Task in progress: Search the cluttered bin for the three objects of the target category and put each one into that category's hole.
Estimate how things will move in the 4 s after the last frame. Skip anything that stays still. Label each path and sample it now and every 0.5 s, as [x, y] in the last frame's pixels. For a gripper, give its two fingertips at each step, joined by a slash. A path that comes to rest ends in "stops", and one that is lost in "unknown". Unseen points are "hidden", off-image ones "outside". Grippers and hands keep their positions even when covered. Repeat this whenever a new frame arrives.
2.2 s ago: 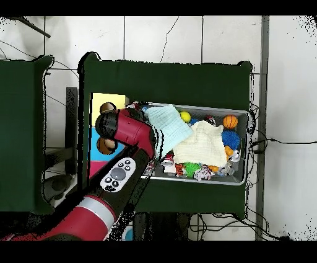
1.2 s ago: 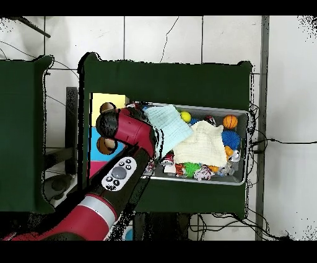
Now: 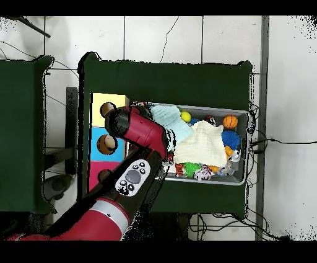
gripper: [151, 110]/[152, 115] [154, 111]/[155, 116] [152, 112]/[153, 118] [149, 113]/[151, 118] [148, 113]/[149, 119] [147, 116]/[149, 122] [145, 118]/[146, 124] [146, 122]/[147, 128] [152, 131]/[153, 137]

